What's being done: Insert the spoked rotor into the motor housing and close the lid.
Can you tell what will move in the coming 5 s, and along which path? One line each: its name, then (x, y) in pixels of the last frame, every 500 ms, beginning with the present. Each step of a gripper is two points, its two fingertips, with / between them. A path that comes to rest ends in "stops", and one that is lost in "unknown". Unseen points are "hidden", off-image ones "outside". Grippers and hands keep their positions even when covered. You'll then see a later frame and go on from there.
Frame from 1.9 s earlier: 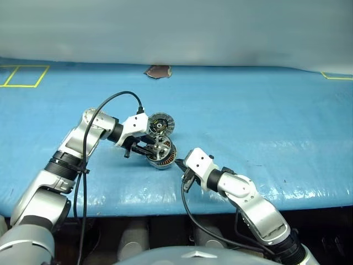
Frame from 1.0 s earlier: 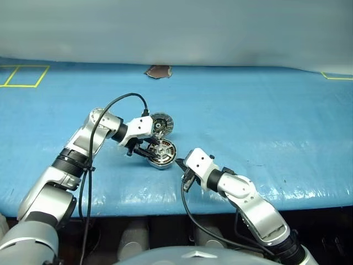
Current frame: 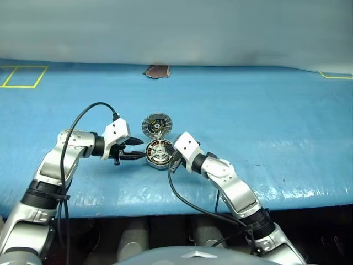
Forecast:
spoked rotor: (159, 152) (157, 154) (154, 155) (153, 156) (156, 158) (161, 158) (164, 157) (158, 158) stops
round motor housing: (160, 155) (157, 156) (155, 157) (154, 159) (156, 160) (161, 161) (164, 160) (158, 161) stops
round metal motor lid: (157, 125) (154, 128) (151, 130) (150, 131) (153, 133) (161, 133) (168, 131) (158, 131) stops
left gripper: (144, 142)/(146, 155) (143, 140)/(145, 152) (141, 137)/(145, 150) (142, 141)/(145, 153) (143, 146)/(147, 157) (146, 146)/(150, 157) (147, 145)/(151, 156) (137, 148)/(142, 159) (137, 147)/(142, 158) (137, 147)/(141, 158) (141, 147)/(145, 158)
right gripper: (164, 146)/(165, 145) (160, 148)/(162, 146) (156, 150)/(158, 148) (155, 153)/(157, 151) (158, 158)/(160, 155) (166, 161)/(168, 159) (173, 161)/(175, 159) (165, 158)/(168, 156) (154, 156)/(156, 154) (151, 156)/(153, 154) (157, 149)/(159, 147)

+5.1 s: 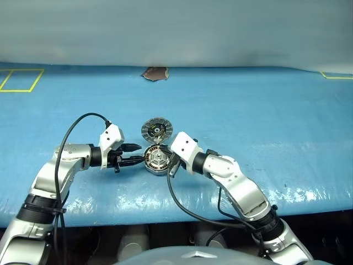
round metal motor lid: (157, 130) (155, 130) (154, 130) (155, 135) (155, 146) (154, 156) stops
left gripper: (142, 147)/(146, 158) (141, 150)/(145, 161) (136, 157)/(141, 168) (136, 156)/(142, 167) (136, 155)/(141, 166) (133, 157)/(137, 167) (135, 157)/(139, 168) (140, 155)/(143, 166) (138, 157)/(142, 168) (136, 158)/(140, 170) (135, 159)/(140, 171)
right gripper: (159, 147)/(161, 145) (184, 114)/(186, 112) (156, 111)/(158, 109) (156, 120)/(159, 118) (157, 137)/(159, 135) (154, 152)/(156, 150) (151, 150)/(153, 148) (153, 153)/(155, 151) (149, 156)/(157, 144) (145, 158)/(160, 138) (146, 161)/(160, 142)

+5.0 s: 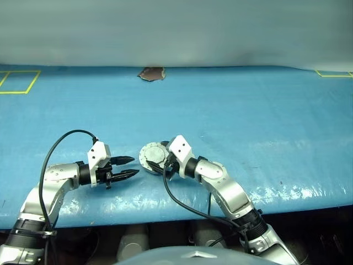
left gripper: (135, 159)/(140, 171) (135, 158)/(139, 169) (133, 159)/(138, 170) (131, 160)/(136, 170) (131, 159)/(136, 169) (140, 154)/(142, 157) (145, 154)/(146, 156) (144, 155)/(145, 157) (146, 154)/(147, 156) stops
right gripper: (146, 161)/(160, 142) (145, 162)/(158, 142) (145, 161)/(156, 145) (146, 162)/(156, 145) (147, 161)/(155, 145) (147, 161)/(155, 145) (147, 161)/(156, 145) (152, 159)/(162, 145) (160, 154)/(171, 145) (168, 150)/(181, 145) (166, 155)/(172, 157)

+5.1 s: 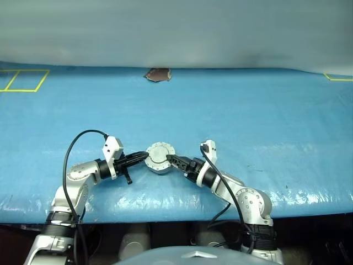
round motor housing: (160, 159) (159, 158) (163, 155) (172, 145) (174, 135) (171, 128) (164, 129) (158, 133) (157, 135) (157, 136) (141, 133)
round metal motor lid: (160, 156) (159, 156) (162, 152) (170, 143) (173, 132) (170, 126) (163, 127) (157, 131) (156, 133) (156, 135) (140, 131)
left gripper: (148, 153)/(149, 155) (147, 153)/(148, 155) (147, 151)/(148, 152) (146, 144)/(147, 145) (147, 136)/(146, 139) (149, 130)/(148, 135) (153, 129)/(151, 136) (160, 128)/(157, 137) (159, 125)/(156, 136) (157, 127)/(155, 137) (138, 121)/(138, 132)
right gripper: (166, 156)/(170, 159) (169, 154)/(172, 158) (173, 149)/(175, 153) (184, 138)/(185, 144) (187, 129)/(188, 136) (185, 122)/(185, 130) (178, 121)/(179, 129) (172, 125)/(174, 132) (171, 126)/(173, 133) (172, 125)/(174, 132) (176, 122)/(178, 129)

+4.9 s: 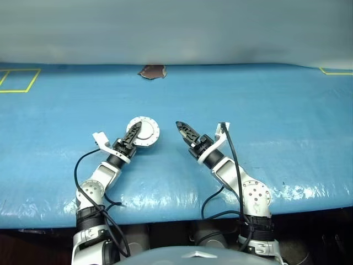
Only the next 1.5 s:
round motor housing: (143, 133) (122, 131) (102, 130) (93, 130)
round metal motor lid: (143, 131) (122, 130) (101, 128) (92, 128)
left gripper: (141, 121)/(141, 132) (120, 120)/(121, 131) (99, 119)/(102, 130) (87, 116)/(90, 128)

